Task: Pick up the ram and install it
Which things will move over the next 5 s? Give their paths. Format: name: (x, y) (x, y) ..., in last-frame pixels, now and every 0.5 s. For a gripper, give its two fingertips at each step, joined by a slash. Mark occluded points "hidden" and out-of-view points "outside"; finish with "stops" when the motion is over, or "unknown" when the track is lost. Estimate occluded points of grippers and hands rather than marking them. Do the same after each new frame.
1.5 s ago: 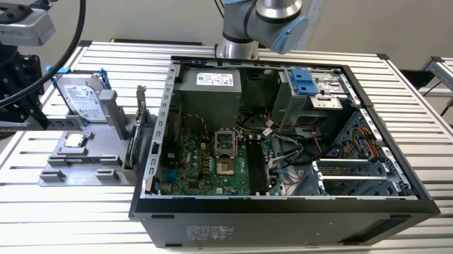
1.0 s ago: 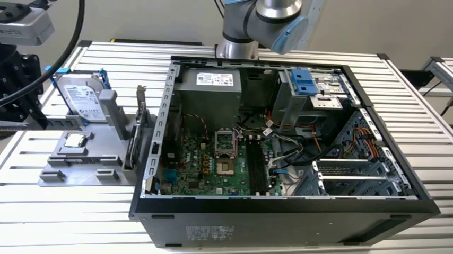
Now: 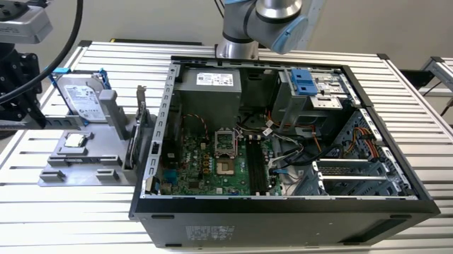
RAM stick: (32, 123) (31, 123) (31, 123) (30, 122) (29, 122) (29, 122) (28, 121) (26, 120) (25, 119) stops
gripper: (39, 125)/(39, 125) (38, 124)/(38, 124) (38, 124)/(38, 124) (37, 124)/(37, 124) (36, 123)/(36, 123) (35, 123)/(35, 123) (35, 122)/(35, 122) (33, 121)/(33, 121) (32, 119)/(32, 119) stops

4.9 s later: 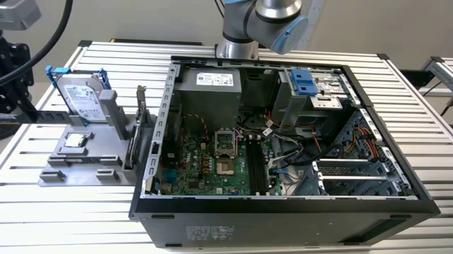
RAM stick: (23, 117) (21, 115) (20, 114) (18, 112) (16, 111) (15, 110) (16, 109) (19, 109) (22, 109) (25, 109) (28, 109)
gripper: (31, 118)/(31, 118) (30, 117)/(30, 117) (29, 115)/(29, 115) (27, 113)/(27, 113) (25, 111)/(25, 111) (25, 111)/(25, 111) (25, 110)/(25, 110) (27, 110)/(27, 110) (31, 110)/(31, 110) (35, 110)/(35, 110) (38, 110)/(38, 110)

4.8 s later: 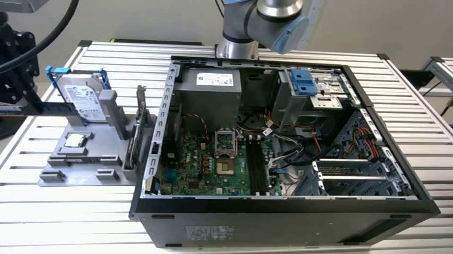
RAM stick: (27, 109) (31, 109) (35, 109) (38, 109) (41, 109) (43, 109) (46, 109) (48, 109) (51, 109) (54, 109) (57, 109)
gripper: (37, 110)/(37, 110) (40, 110)/(40, 110) (43, 110)/(43, 110) (45, 110)/(45, 110) (48, 110)/(48, 110) (51, 110)/(51, 110) (54, 110)/(54, 110) (57, 111)/(57, 111) (60, 111)/(60, 111) (63, 111)/(63, 111) (66, 111)/(66, 111)

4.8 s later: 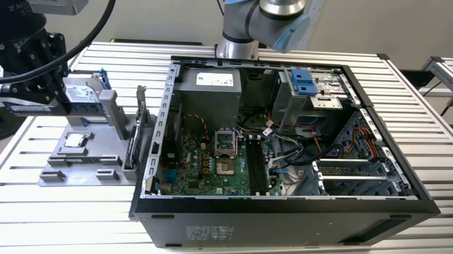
RAM stick: (55, 109) (59, 109) (63, 109) (67, 109) (71, 109) (76, 109) (79, 109) (83, 110) (87, 110) (91, 110) (94, 110)
gripper: (65, 111)/(65, 111) (68, 111)/(68, 111) (72, 111)/(72, 111) (76, 111)/(76, 111) (81, 111)/(81, 111) (85, 111)/(85, 111) (89, 111)/(89, 111) (93, 111)/(93, 111) (97, 111)/(97, 111) (100, 111)/(100, 111) (103, 111)/(103, 111)

